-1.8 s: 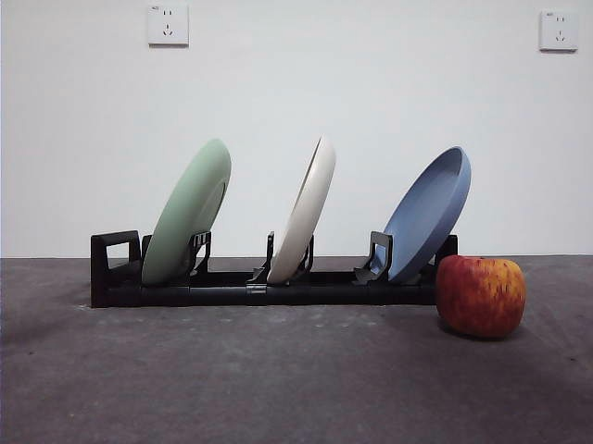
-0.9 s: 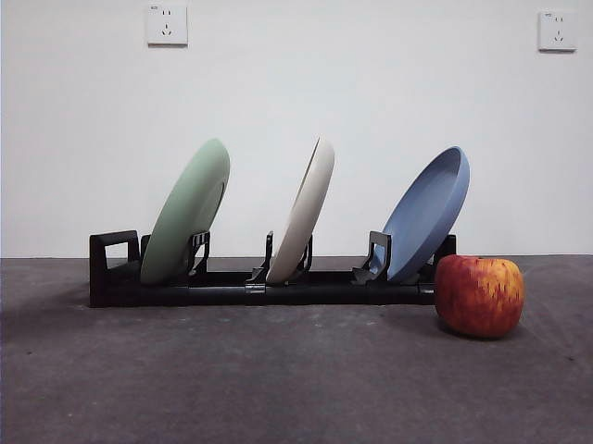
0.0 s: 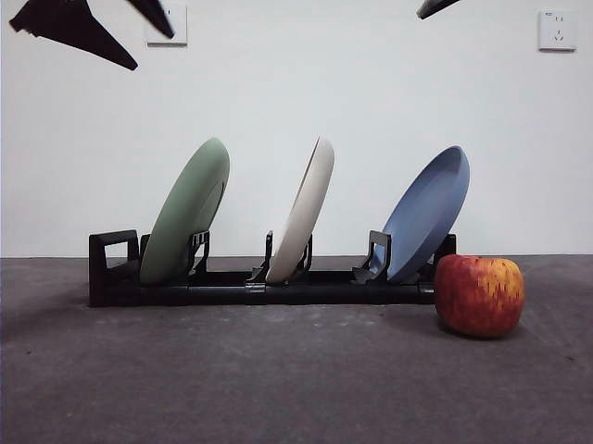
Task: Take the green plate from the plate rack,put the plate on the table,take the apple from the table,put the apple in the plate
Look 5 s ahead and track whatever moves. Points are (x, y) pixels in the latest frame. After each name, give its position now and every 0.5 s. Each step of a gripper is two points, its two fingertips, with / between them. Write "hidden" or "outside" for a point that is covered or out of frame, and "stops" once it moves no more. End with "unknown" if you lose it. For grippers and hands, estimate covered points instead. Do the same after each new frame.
green plate: (186, 212) (186, 212) (186, 212) (189, 207) (189, 149) (192, 41) (120, 3) (123, 150) (175, 302) (191, 337) (192, 339)
left gripper: (134, 68)/(171, 36) (162, 104)/(210, 83) (181, 137)/(230, 126) (199, 150)/(226, 148) (218, 100)/(227, 104) outside outside (198, 155)/(217, 168) (239, 292)/(256, 308) (253, 345)/(284, 369) (251, 190)/(290, 190)
right gripper: (375, 0)/(419, 16) (381, 0)/(433, 24) (386, 0)/(443, 30) (387, 0)/(445, 32) (388, 0)/(445, 32) (393, 0)/(456, 34) (408, 9)/(485, 42) (419, 18)/(501, 51) (421, 20)/(504, 53) (422, 22)/(505, 53) (452, 35)/(540, 66)

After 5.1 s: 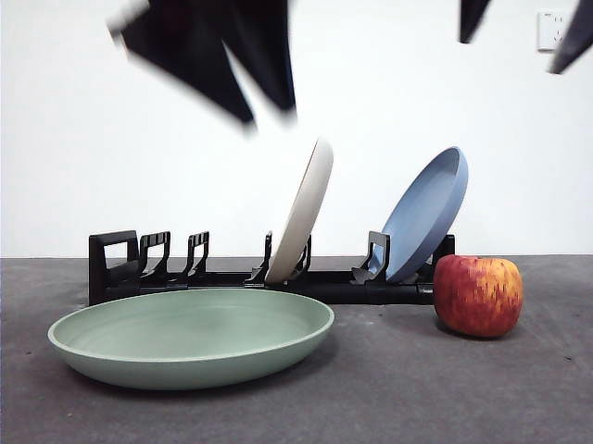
red apple: (480, 296) (480, 296) (480, 296) (480, 296) (486, 296) (425, 174) (228, 66) (191, 265) (201, 302) stops
right gripper: (464, 41)/(554, 72) (501, 25)/(590, 82) (472, 168)/(567, 189) (448, 239)/(537, 251) (448, 282)/(530, 284) (392, 159)/(469, 170) (188, 44)/(279, 80) (151, 262)/(239, 254) (161, 306)/(251, 293) (156, 280)/(267, 280) (192, 104)/(297, 136)

